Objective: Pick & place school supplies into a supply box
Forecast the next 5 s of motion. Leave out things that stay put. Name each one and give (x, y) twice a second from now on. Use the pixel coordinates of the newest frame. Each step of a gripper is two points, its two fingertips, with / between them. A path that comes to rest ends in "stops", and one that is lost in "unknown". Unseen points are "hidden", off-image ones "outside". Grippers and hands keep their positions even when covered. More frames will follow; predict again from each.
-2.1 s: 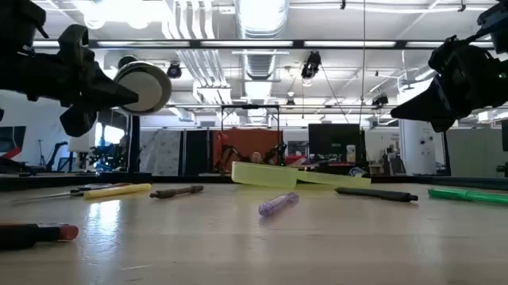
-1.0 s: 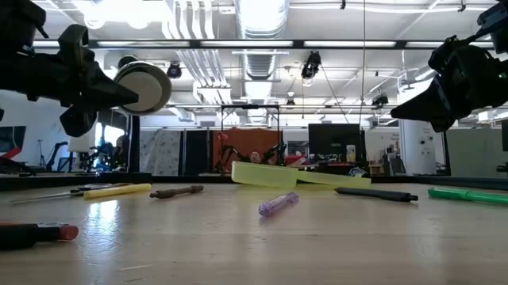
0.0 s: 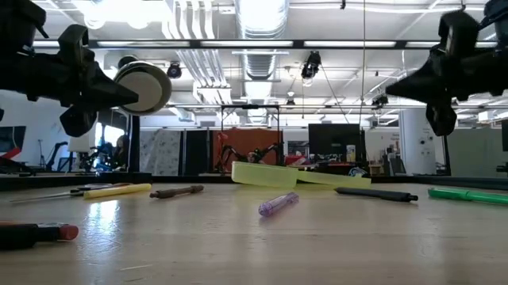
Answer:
robot's left gripper: (136, 108)/(136, 108) (136, 108)/(136, 108) (142, 76)/(142, 76) (138, 25)/(138, 25) outside outside outside (120, 20)/(120, 20) (99, 34)/(99, 34) (84, 53)/(93, 50) (81, 61)/(90, 58)
robot's right gripper: (385, 89)/(385, 90) (382, 73)/(382, 74) (400, 13)/(400, 14) outside outside outside outside (382, 18)/(388, 25) (378, 31)/(386, 39) (365, 44)/(380, 56) (365, 111)/(378, 114)

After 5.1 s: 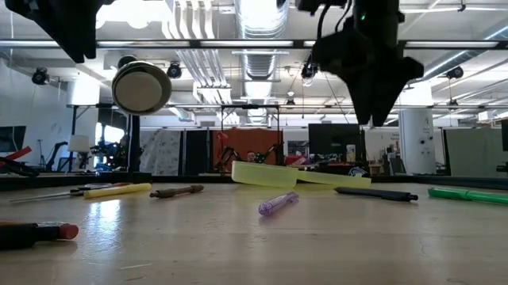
black pen: (376, 194) (376, 194) (379, 194) (381, 194) (347, 166) (281, 109) (269, 96) (279, 121) (279, 146) hidden hidden
robot's left gripper: (82, 60)/(92, 57) (81, 57)/(91, 52) (82, 57)/(91, 53) (85, 57)/(94, 53) (88, 58)/(97, 54) (89, 58)/(98, 54) (92, 57)/(101, 53) (99, 59)/(109, 55) stops
robot's right gripper: (364, 125)/(376, 127) (345, 164)/(358, 165) (361, 196)/(374, 197) (370, 200)/(374, 200) (341, 177)/(343, 178) (259, 93)/(260, 94) (265, 96)/(266, 97) (278, 119)/(280, 119) (277, 148)/(279, 149) (281, 161)/(283, 161) (283, 170)/(285, 171)

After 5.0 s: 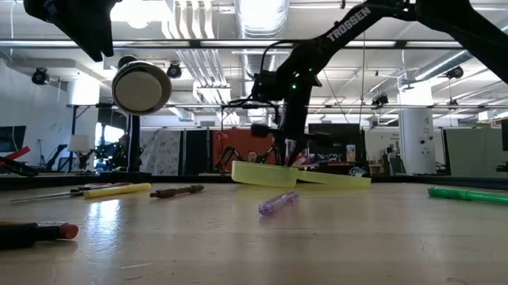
robot's left gripper: (101, 59)/(110, 55) (101, 59)/(110, 55) (100, 59)/(109, 55) (101, 59)/(111, 54) (8, 56)/outside outside outside outside outside outside outside
robot's right gripper: (283, 170)/(285, 171) (282, 174)/(288, 175) (281, 154)/(288, 155) (274, 82)/(279, 85) (306, 16)/(308, 23) (373, 37)/(374, 45) (396, 30)/(397, 38) (395, 3)/(395, 12) (394, 3)/(394, 12) outside/(375, 7) outside/(363, 3)

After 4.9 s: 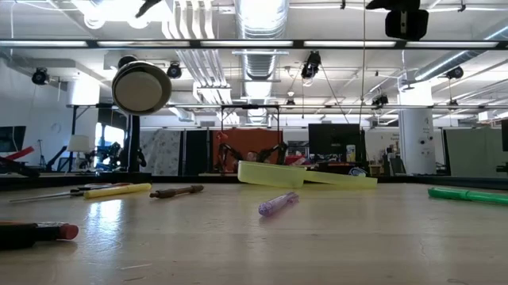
dark reddish pen: (149, 4) hidden (257, 18) (274, 59) (284, 114) (282, 161) (283, 169) hidden hidden hidden hidden
robot's left gripper: outside outside outside (278, 58)/(278, 58) (283, 114)/(284, 114) (276, 155)/(277, 155) (278, 161)/(278, 161) (277, 162)/(280, 161) (281, 162)/(284, 161) (282, 162)/(285, 161) (286, 160)/(290, 158)
robot's right gripper: outside/(368, 6) outside outside outside/(370, 5) (378, 7)/(380, 13) (381, 10)/(383, 16) stops

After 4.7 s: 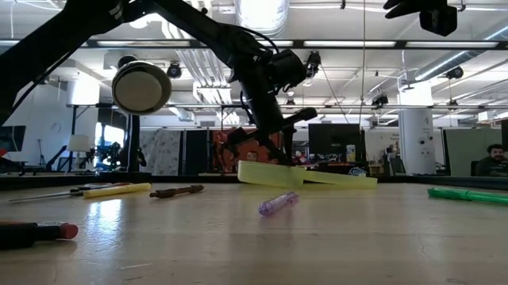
yellow pen: (118, 191) (118, 191) (118, 191) (118, 191) (118, 191) (118, 191) (118, 191) (118, 191) (120, 191) (144, 140) (177, 81)
robot's left gripper: (282, 162)/(285, 160) (283, 161)/(292, 157) (278, 121)/(289, 114) (256, 65)/(268, 57) (173, 66)/(184, 53) (117, 110)/(130, 99) (79, 160)/(95, 154) (93, 187)/(109, 183) (90, 196)/(91, 196) (112, 141)/(113, 141) (180, 31)/(180, 30)
robot's right gripper: (384, 11)/(386, 17) (384, 11)/(386, 17) (385, 11)/(386, 17) (383, 12)/(385, 18) (376, 21)/(378, 27) (368, 20)/(370, 28) (361, 24)/(364, 31) (351, 13)/(353, 20) (351, 12)/(353, 20) (348, 8)/(350, 16) outside

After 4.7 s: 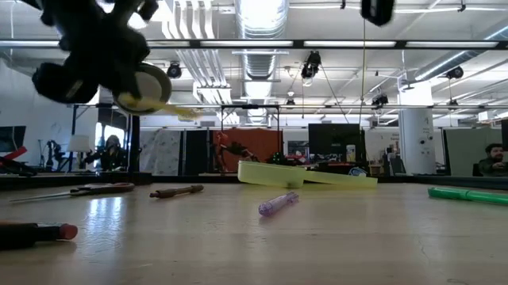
yellow pen: (159, 106) (189, 64) (218, 21) (233, 3) (237, 2) hidden hidden hidden hidden hidden (261, 97)
robot's left gripper: (137, 94)/(137, 94) (198, 2)/(199, 2) outside outside outside outside outside outside outside (215, 17)/(217, 6) (213, 18)/(216, 2)
robot's right gripper: outside outside outside outside outside outside outside outside outside outside (255, 55)/(256, 57)

